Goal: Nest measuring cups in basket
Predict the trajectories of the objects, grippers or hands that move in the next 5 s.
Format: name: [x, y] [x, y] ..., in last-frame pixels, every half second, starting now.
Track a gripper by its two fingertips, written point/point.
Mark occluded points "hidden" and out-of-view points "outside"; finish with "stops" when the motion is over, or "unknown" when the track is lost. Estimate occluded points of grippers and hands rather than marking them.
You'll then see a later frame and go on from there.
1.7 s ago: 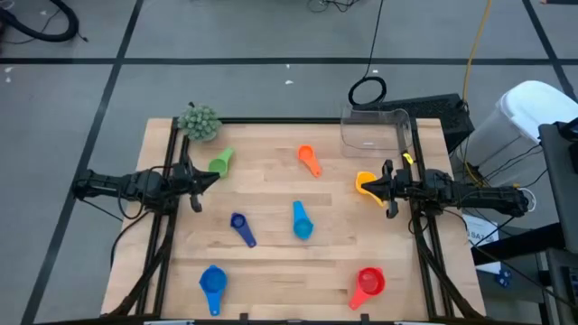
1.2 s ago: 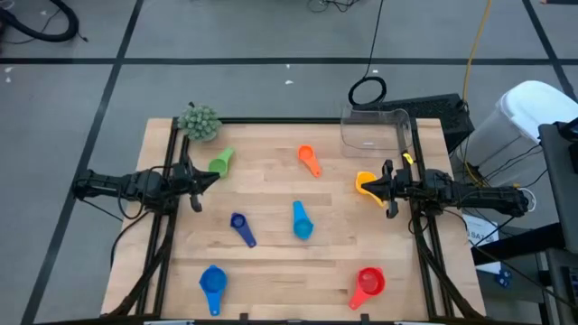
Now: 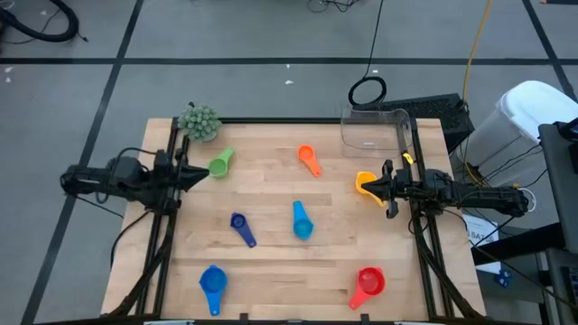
robot's left gripper: [212, 171]/[211, 174] [227, 154]/[227, 157] [248, 165]/[247, 169] [257, 176]/[258, 179] [244, 168]/[245, 171] [239, 190]/[240, 204] [241, 213]/[241, 229] [216, 247]/[217, 258] [205, 260]/[212, 271] [207, 265]/[212, 277] [208, 265]/[214, 276]
robot's right gripper: [360, 188]/[360, 188] [360, 188]/[360, 188] [361, 186]/[361, 186] [383, 160]/[383, 160] [326, 157]/[326, 157] [324, 182]/[324, 182] [327, 211]/[324, 202] [335, 240]/[329, 225] [337, 234]/[332, 220] stops

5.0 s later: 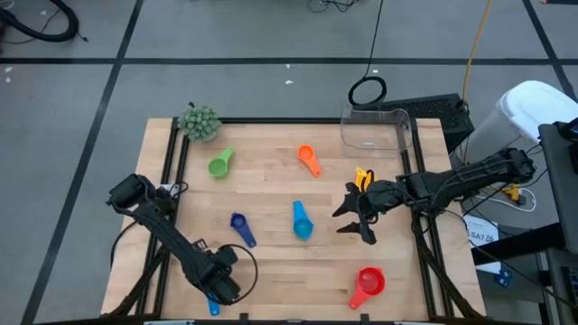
large blue measuring cup: [213, 287] [213, 287] [213, 287] [218, 286] [230, 281] [273, 259] [301, 214] [302, 185] [305, 173] [310, 173] [315, 172]
robot's left gripper: [208, 265]/[214, 276] [207, 267]/[214, 278] [207, 269]/[213, 278] [208, 264]/[213, 271] [229, 268]/[229, 269] [280, 244]/[280, 245] [296, 189]/[296, 189] [294, 161]/[294, 161] [297, 148]/[297, 148] [299, 150]/[299, 150] [310, 155]/[311, 155]
robot's right gripper: [336, 230]/[333, 216] [338, 232]/[335, 217] [339, 232]/[336, 217] [339, 231]/[336, 217] [344, 228]/[341, 214] [364, 205]/[364, 191] [342, 211]/[341, 197] [319, 185]/[323, 172] [318, 169]/[324, 156] stops

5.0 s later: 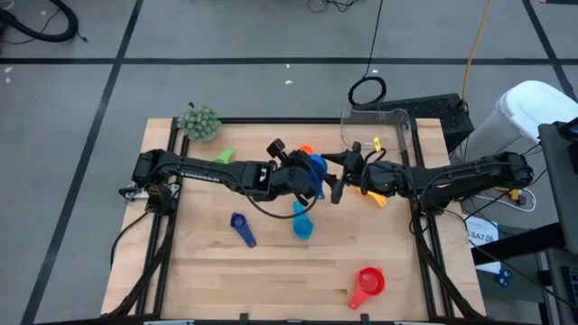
large blue measuring cup: [315, 172] [315, 169] [320, 165] [325, 163] [327, 165] [336, 148] [350, 179] [365, 223] [380, 263] [383, 274] [383, 280]
robot's left gripper: [310, 155]/[311, 155] [310, 153]/[310, 153] [314, 144]/[314, 145] [319, 145]/[319, 145] [321, 150]/[322, 152] [316, 149]/[322, 162] [299, 146]/[306, 163] [289, 147]/[295, 158] [295, 149]/[303, 160] [310, 169]/[318, 179] [324, 188]/[331, 198]
robot's right gripper: [314, 167]/[321, 154] [320, 173]/[325, 159] [329, 191]/[333, 178] [326, 187]/[329, 177] [327, 185]/[327, 185] [333, 166]/[333, 166] [347, 213]/[347, 213] [374, 260]/[374, 260] [400, 291]/[400, 290] [400, 296]/[400, 296] [396, 309]/[396, 309]

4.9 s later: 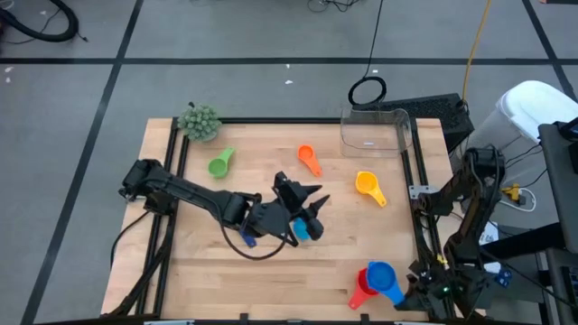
large blue measuring cup: [384, 281] [380, 277] [372, 290] [371, 295] [366, 287] [357, 273] [346, 252] [345, 251] [347, 254] [351, 257] [352, 260]
red measuring cup: [368, 286] [368, 286] [365, 290] [363, 296] [358, 288] [350, 274] [339, 255] [340, 254] [341, 255] [344, 258] [345, 260]
robot's left gripper: [323, 186]/[330, 196] [324, 197]/[330, 207] [323, 199]/[329, 209] [323, 198]/[329, 208] [323, 198]/[329, 208] [323, 198]/[329, 208] [322, 200]/[329, 210] [322, 200]/[329, 210] [322, 201]/[329, 211] [322, 201]/[329, 211] [321, 206]/[328, 216]
robot's right gripper: [398, 310]/[398, 310] [393, 311]/[393, 311] [391, 320]/[391, 320] [390, 323]/[390, 323] [382, 312]/[382, 312] [369, 301]/[369, 301] [356, 275]/[356, 275] [357, 277]/[357, 277] [359, 279]/[357, 277] [366, 288]/[362, 283] [368, 290]/[364, 282]

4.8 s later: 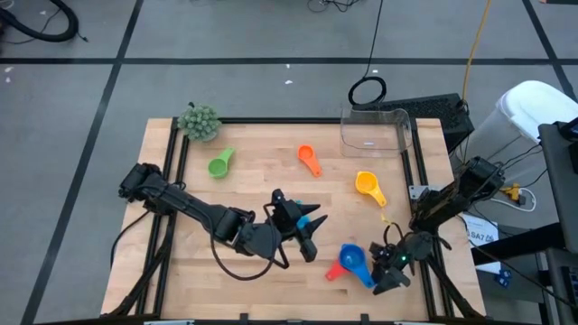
large blue measuring cup: [355, 262] [348, 256] [342, 250] [335, 245] stops
red measuring cup: [347, 262] [341, 258] [335, 254] [330, 250] stops
robot's left gripper: [321, 205]/[328, 215] [322, 205]/[328, 215] [322, 206]/[328, 216] [322, 206]/[328, 216] [322, 206]/[328, 216] [311, 233]/[316, 242] [290, 266]/[291, 268] [293, 260]/[293, 260] [305, 263]/[305, 265] [303, 252]/[303, 252] [300, 262]/[300, 262]
robot's right gripper: [374, 295]/[368, 289] [352, 273]/[349, 266] [364, 287]/[360, 280] [344, 262]/[342, 253] [358, 276]/[355, 268] [360, 260]/[358, 250] [365, 258]/[364, 258] [362, 254]/[362, 254] [363, 248]/[363, 248] [353, 249]/[353, 249] [351, 250]/[351, 250]

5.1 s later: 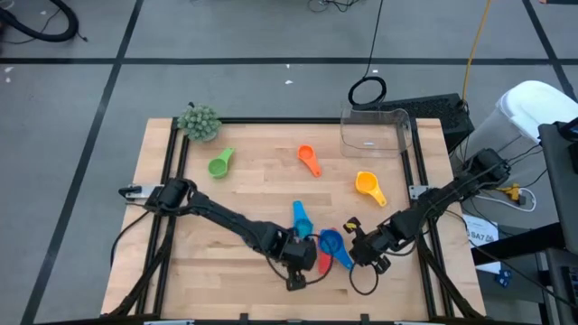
yellow measuring cup: [369, 187] [369, 187] [369, 187] [369, 187] [369, 187] [369, 187] [369, 187] [370, 187] [370, 186] [370, 186] [359, 195]
robot's left gripper: [305, 265]/[305, 265] [304, 268]/[304, 269] [319, 262]/[320, 263] [325, 259]/[325, 260] [314, 251]/[314, 251] [314, 233]/[314, 233] [304, 205]/[304, 206] [288, 195]/[288, 196] [277, 184]/[279, 190] [274, 179]/[278, 190] [258, 170]/[264, 180]
robot's right gripper: [351, 252]/[351, 252] [354, 253]/[354, 253] [347, 261]/[347, 261] [336, 259]/[336, 259] [346, 241]/[346, 241] [370, 193]/[370, 193] [365, 190]/[365, 190] [367, 193]/[367, 191] [361, 194]/[363, 183] [361, 192]/[361, 191] [342, 215]/[342, 214]

